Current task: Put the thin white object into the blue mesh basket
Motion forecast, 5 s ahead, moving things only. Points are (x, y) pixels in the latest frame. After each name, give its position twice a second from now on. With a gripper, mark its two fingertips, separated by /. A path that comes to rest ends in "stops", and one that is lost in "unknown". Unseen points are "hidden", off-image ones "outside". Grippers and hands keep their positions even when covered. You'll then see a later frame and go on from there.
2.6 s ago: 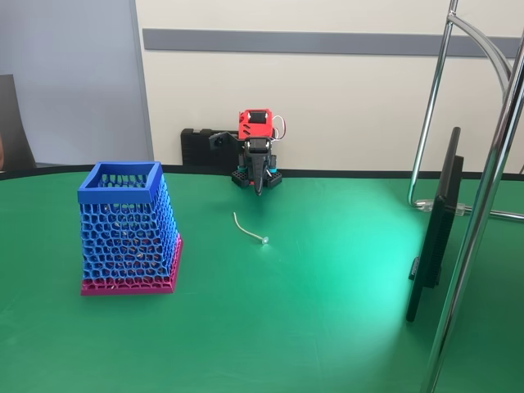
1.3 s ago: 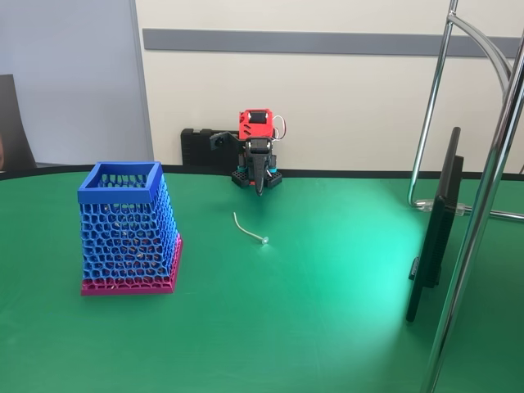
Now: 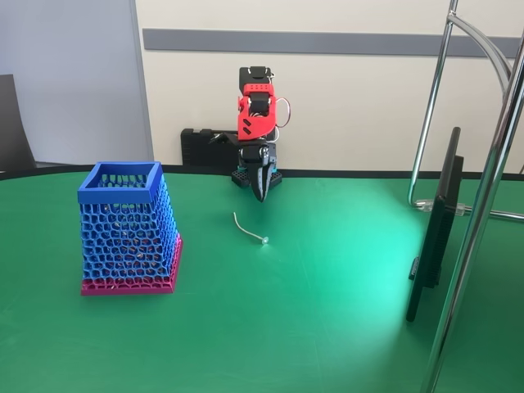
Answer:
thin white wick with metal tab: (250, 231) (250, 231) (250, 231) (250, 231) (250, 231) (251, 231) (247, 231) (237, 209) (218, 157) (178, 120) (140, 143)
gripper: (261, 203)/(260, 203) (261, 223)/(253, 226) (261, 232)/(253, 235) (264, 238)/(258, 242) (264, 240)/(259, 242) (264, 240)/(262, 240) (263, 240)/(263, 240) (263, 219)/(263, 219) (267, 163)/(267, 162) (194, 112)/(194, 111) (151, 141)/(150, 140)

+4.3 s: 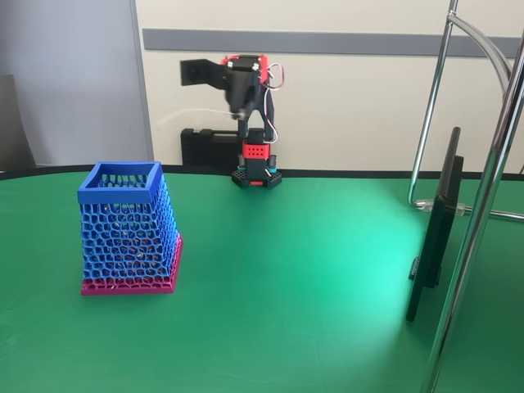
thin white wick with metal tab: (201, 113) (145, 131) (133, 160) (115, 156) hidden hidden hidden hidden hidden hidden hidden
gripper: (235, 118)/(235, 117) (160, 127)/(159, 126) (143, 155)/(131, 145) (126, 147)/(106, 129) (128, 153)/(110, 134) (167, 150)/(155, 135) (231, 156)/(231, 155) (253, 180)/(253, 180) (254, 189)/(254, 189) (255, 196)/(255, 196) (255, 197)/(255, 197)

